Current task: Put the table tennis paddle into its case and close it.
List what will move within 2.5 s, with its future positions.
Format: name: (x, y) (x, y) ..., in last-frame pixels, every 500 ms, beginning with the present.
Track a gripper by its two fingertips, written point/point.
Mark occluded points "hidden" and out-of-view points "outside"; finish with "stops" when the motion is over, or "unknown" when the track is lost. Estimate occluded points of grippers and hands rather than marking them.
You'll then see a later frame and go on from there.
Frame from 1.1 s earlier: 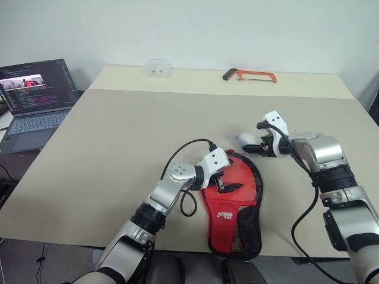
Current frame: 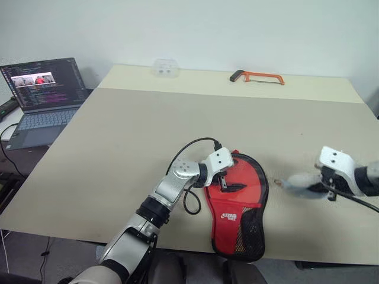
white and blue plush keychain: (304, 186) (288, 238) (279, 269) hidden (281, 240) (292, 225)
left gripper: (246, 186)/(245, 185) (246, 185)/(245, 184) (245, 185)/(244, 184) (245, 184)/(243, 183) (243, 183)/(242, 182) (238, 183)/(237, 182)
right gripper: (306, 188)/(307, 180) (295, 241)/(292, 228) (289, 275)/(281, 258) (286, 283)/(277, 283) (291, 241)/(285, 227) (300, 237)/(288, 204)

